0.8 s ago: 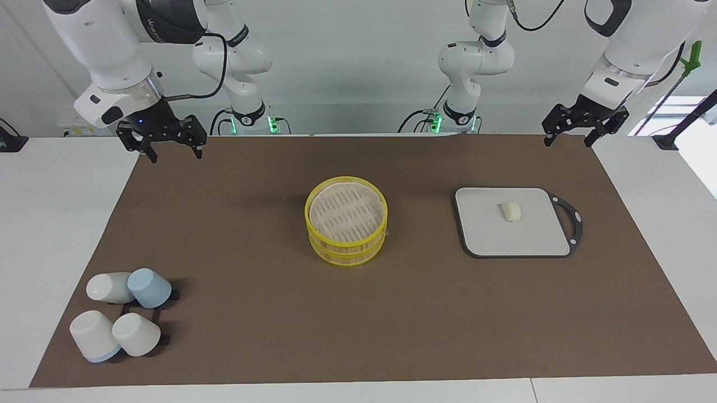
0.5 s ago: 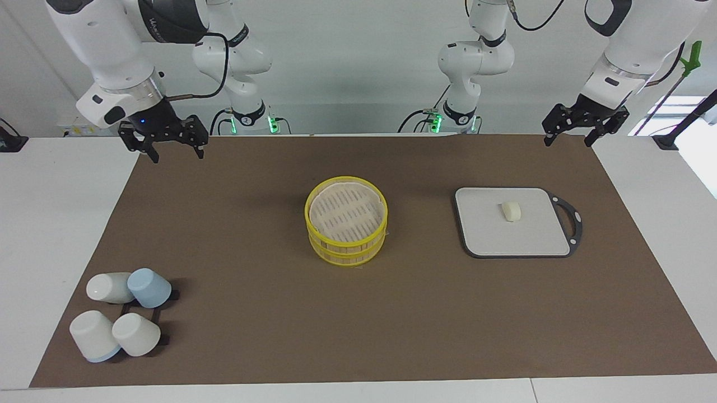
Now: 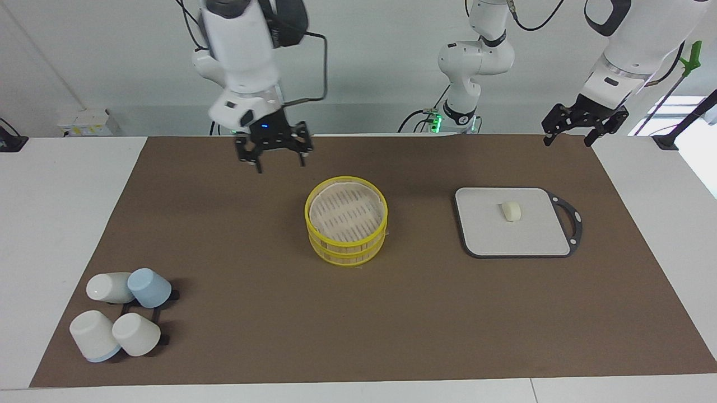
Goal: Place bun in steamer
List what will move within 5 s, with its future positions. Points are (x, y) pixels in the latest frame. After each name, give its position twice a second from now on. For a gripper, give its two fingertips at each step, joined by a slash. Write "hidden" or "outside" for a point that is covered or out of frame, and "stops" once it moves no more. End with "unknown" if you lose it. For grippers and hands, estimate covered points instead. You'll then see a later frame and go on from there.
yellow-rimmed bamboo steamer lid: (346, 213) (346, 213) (346, 213) (335, 213) (268, 212) (168, 214) (132, 245) (125, 250) (127, 249) (162, 241) (296, 214)
small white bun: (512, 210) (512, 210) (512, 210) (512, 211) (513, 212) (499, 208) (375, 203) (350, 214) stops
robot's left gripper: (549, 143)/(586, 143) (526, 175)/(559, 174) (502, 210)/(529, 206) (500, 215)/(523, 212) (505, 215)/(514, 213) (472, 211)/(482, 208) (351, 207)/(361, 204) (340, 221)/(351, 219) (337, 215)/(365, 207) (454, 176)/(484, 169) (527, 163)/(561, 160)
robot's right gripper: (303, 178)/(340, 173) (357, 204)/(390, 201) (365, 205)/(395, 204) (378, 207)/(385, 207) (312, 203)/(316, 202) (186, 196)/(190, 194) (171, 213)/(174, 211) (167, 214)/(170, 211) (167, 214)/(170, 211) (236, 209)/(240, 207) (341, 207)/(344, 206)

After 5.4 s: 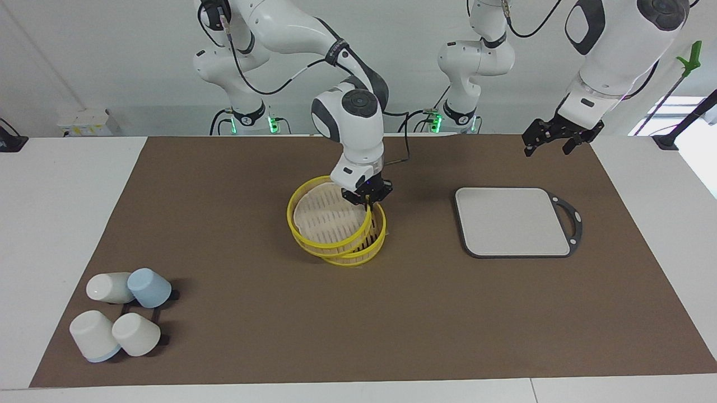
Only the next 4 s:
yellow-rimmed bamboo steamer lid: (329, 216) (336, 215) (344, 213) stops
robot's right gripper: (367, 211)/(371, 210) (376, 211)/(379, 210) (384, 214)/(387, 213) (385, 214)/(388, 214) (370, 217)/(390, 215) (312, 203)/(348, 200) (212, 170)/(251, 169) (190, 153)/(230, 152) (181, 147)/(220, 147)

